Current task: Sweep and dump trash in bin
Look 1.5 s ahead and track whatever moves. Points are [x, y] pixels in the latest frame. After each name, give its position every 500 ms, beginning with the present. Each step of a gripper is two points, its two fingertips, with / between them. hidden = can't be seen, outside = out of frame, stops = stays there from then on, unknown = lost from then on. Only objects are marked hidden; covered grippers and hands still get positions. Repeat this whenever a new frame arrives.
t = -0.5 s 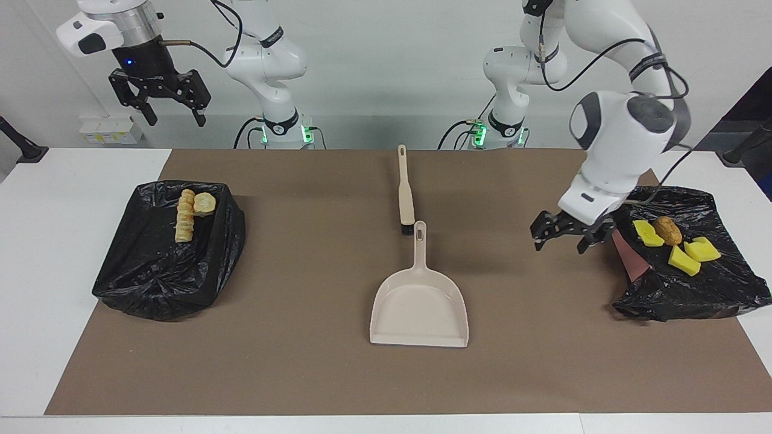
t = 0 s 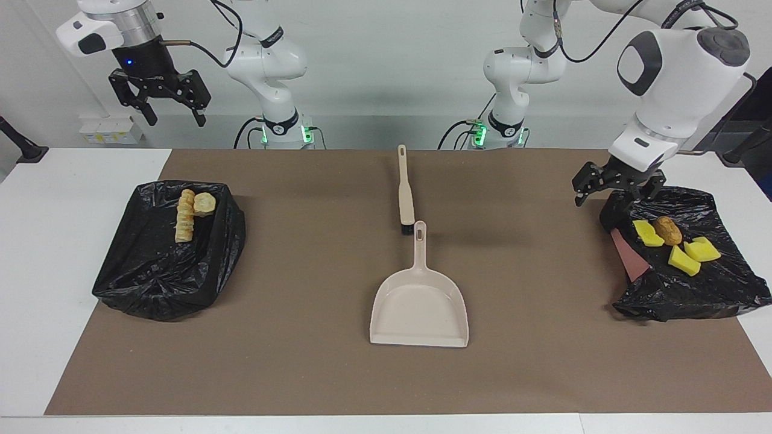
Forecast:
robot's left gripper: [581, 200]/[623, 203] [585, 170]/[628, 173] [584, 167]/[627, 170] [588, 158]/[632, 161]

